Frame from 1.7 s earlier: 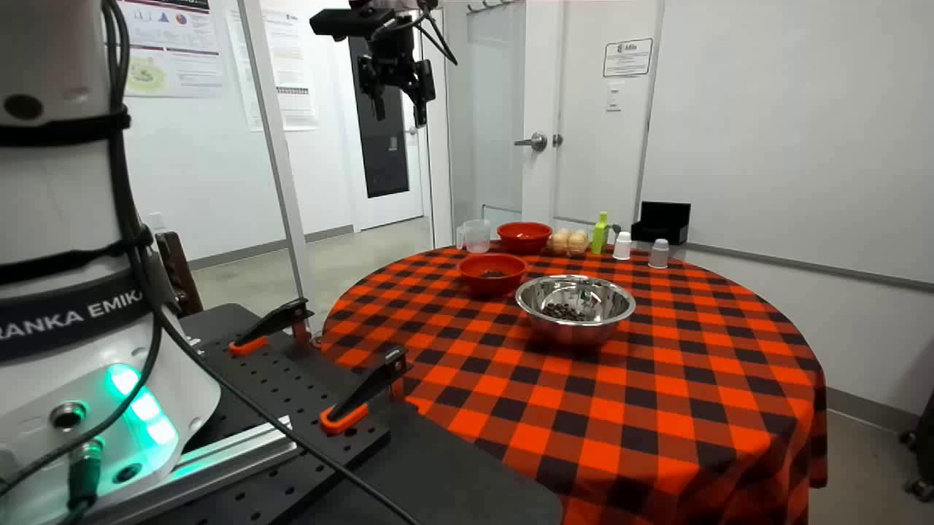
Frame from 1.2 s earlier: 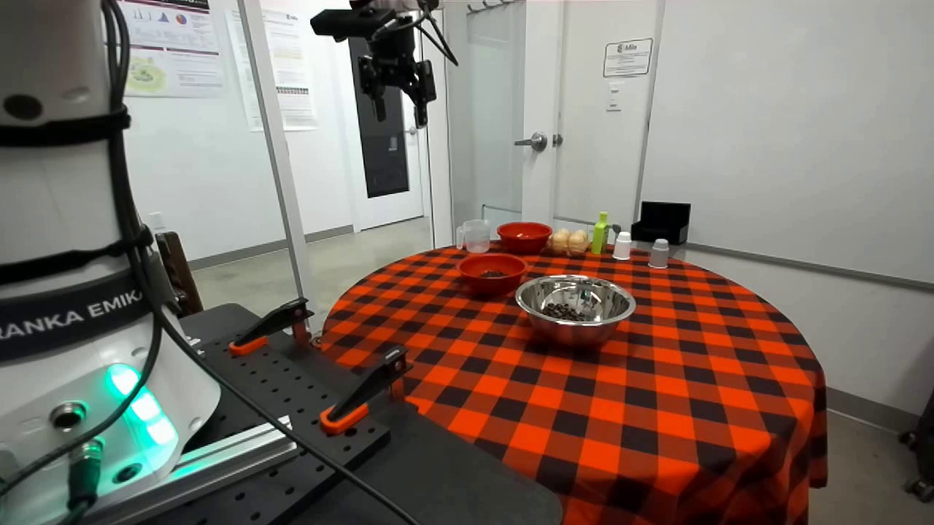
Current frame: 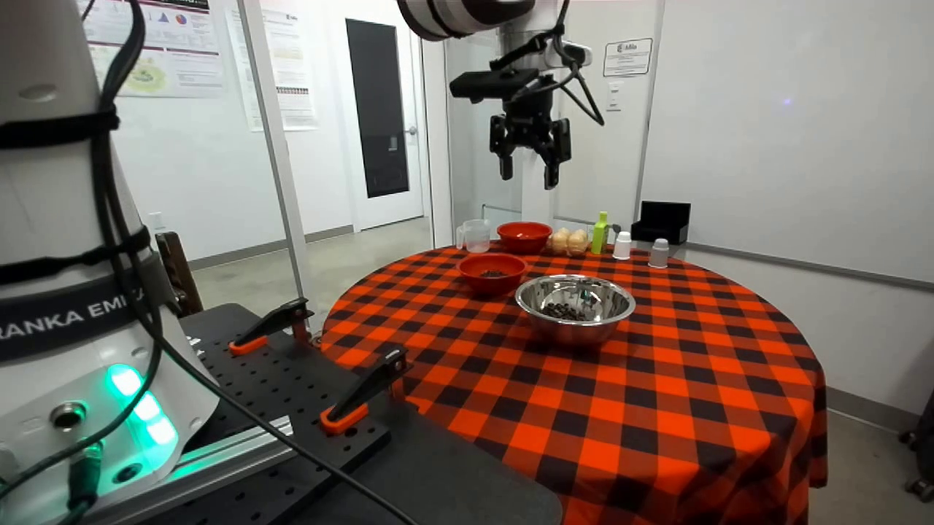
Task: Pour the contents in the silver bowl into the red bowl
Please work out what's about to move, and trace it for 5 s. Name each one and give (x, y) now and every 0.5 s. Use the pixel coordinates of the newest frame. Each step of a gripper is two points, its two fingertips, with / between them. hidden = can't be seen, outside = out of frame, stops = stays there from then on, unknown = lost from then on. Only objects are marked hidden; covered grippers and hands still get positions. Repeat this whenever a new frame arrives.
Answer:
silver bowl: (575, 309) (575, 309) (575, 309) (576, 305) (578, 299) (576, 294) (574, 288) (576, 279) (573, 263) (566, 247) (560, 231)
gripper: (550, 188)/(510, 180) (586, 238)/(546, 217) (583, 300)/(547, 269) (556, 337)/(529, 303) (600, 311)/(578, 278) (611, 313)/(594, 283) (599, 320)/(592, 308) (593, 310)/(592, 308) (599, 285)/(597, 284) (597, 251)/(595, 250) (598, 224)/(595, 224)

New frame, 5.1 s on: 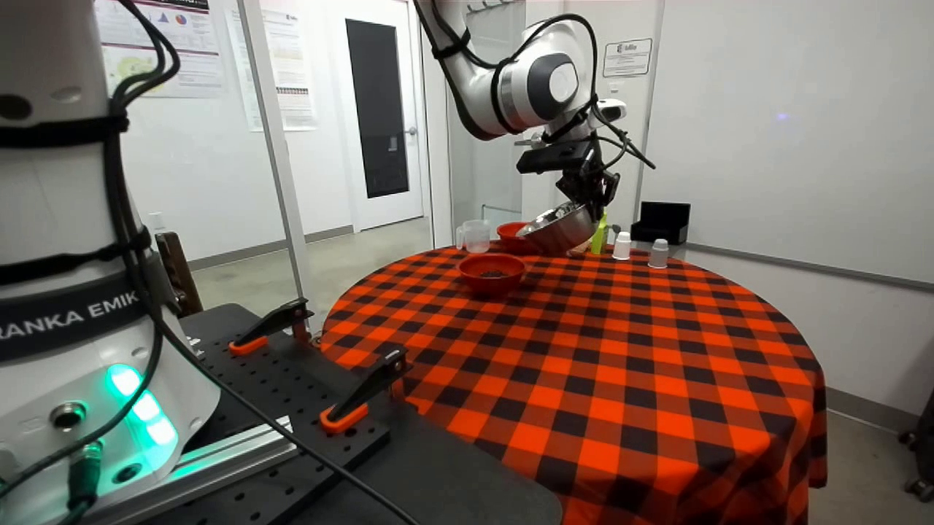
silver bowl: (559, 229) (548, 223) (537, 218) (527, 213) (527, 214) (527, 214) (530, 216) (533, 217) (533, 215) stops
gripper: (598, 221)/(595, 221) (585, 200)/(582, 201) (577, 184)/(575, 185) (551, 188)/(550, 189) (549, 183)/(547, 185) (542, 184)/(540, 186) (539, 186)/(538, 187) (546, 184)/(545, 186) (546, 181)/(544, 182) (540, 178)/(538, 180) (540, 175)/(538, 177)

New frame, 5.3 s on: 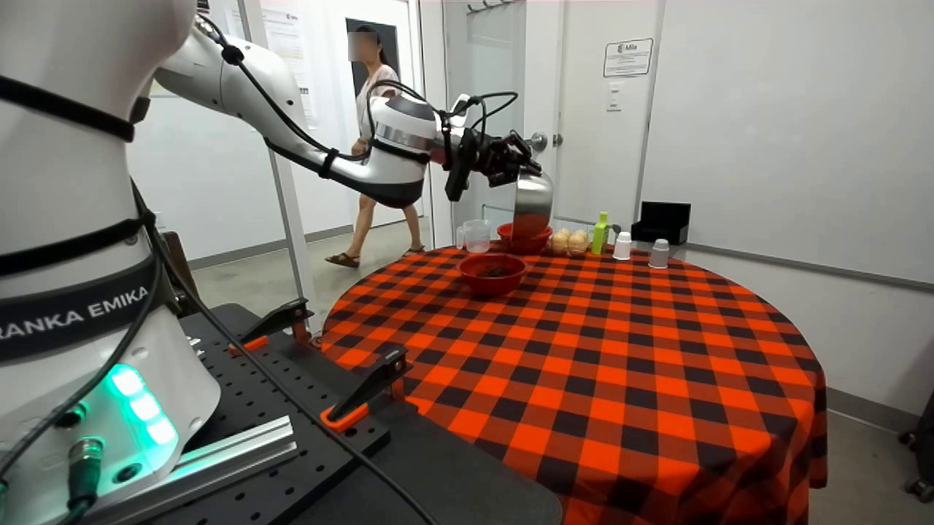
gripper: (539, 172)/(538, 174) (537, 170)/(536, 172) (540, 156)/(540, 158) (540, 155)/(539, 158) (541, 151)/(540, 154) (541, 151)/(540, 153) (541, 152)/(540, 154) (544, 150)/(543, 152) (550, 154)/(549, 157) (559, 165)/(558, 167) (562, 180)/(560, 182)

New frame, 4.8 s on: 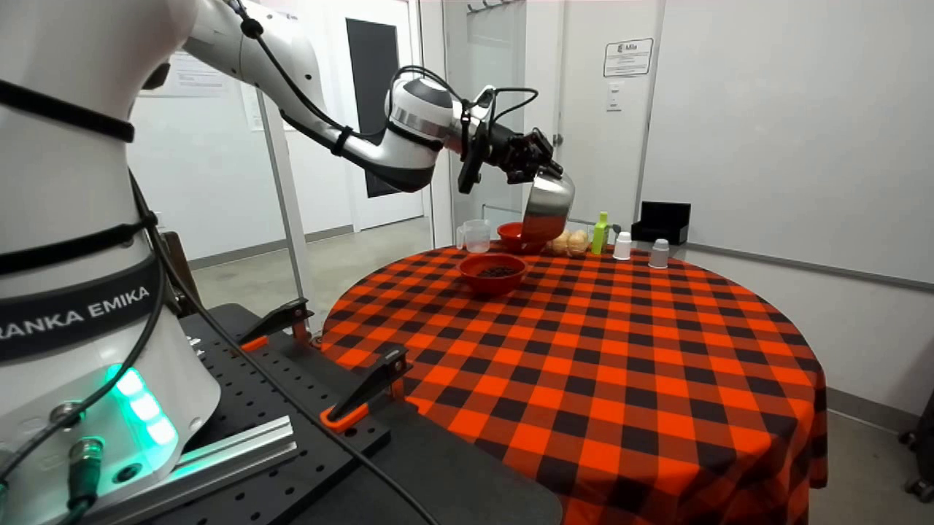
silver bowl: (547, 209) (547, 214) (543, 217) (545, 215) (552, 217) (570, 220) (592, 233) (607, 268) (607, 291) (602, 298) (601, 298)
gripper: (561, 174)/(559, 176) (564, 186)/(562, 187) (566, 194)/(565, 195) (569, 203)/(567, 204) (574, 215)/(572, 215) (578, 230)/(578, 229) (599, 248)/(599, 246) (608, 294)/(608, 292) (612, 318)/(611, 316) (606, 330)/(603, 315) (618, 328)/(602, 294)

